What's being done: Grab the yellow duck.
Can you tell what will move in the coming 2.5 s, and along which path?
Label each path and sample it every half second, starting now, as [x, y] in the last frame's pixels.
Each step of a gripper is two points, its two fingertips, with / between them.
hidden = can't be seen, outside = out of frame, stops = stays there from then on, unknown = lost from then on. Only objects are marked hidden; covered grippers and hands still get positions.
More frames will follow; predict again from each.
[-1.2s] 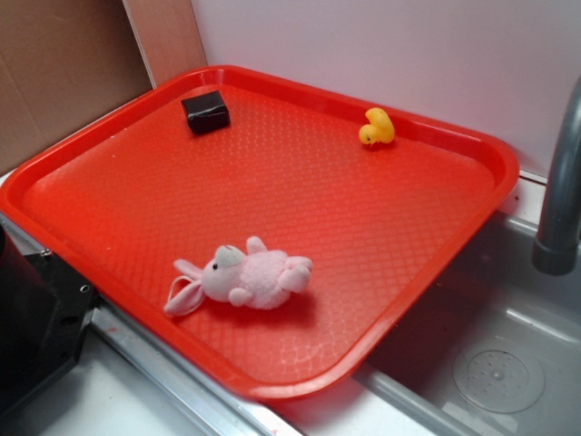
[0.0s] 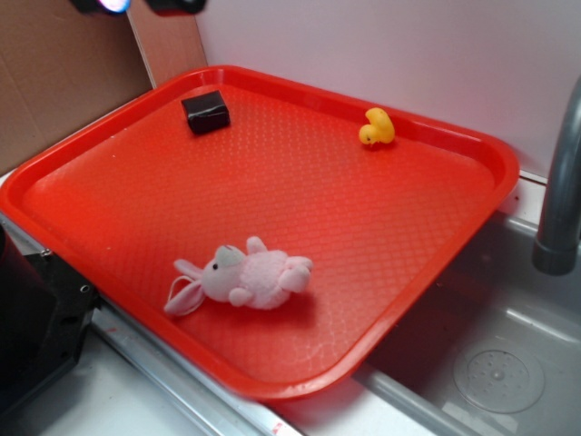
yellow rubber duck: [378, 128] [378, 128] [378, 128] [374, 128] [368, 127] [363, 127]
robot's right gripper: [135, 14]/[197, 9] [240, 76]/[303, 70] [310, 102]/[372, 100] [350, 121]/[410, 125] [364, 129]/[407, 134] [349, 116]/[391, 121]

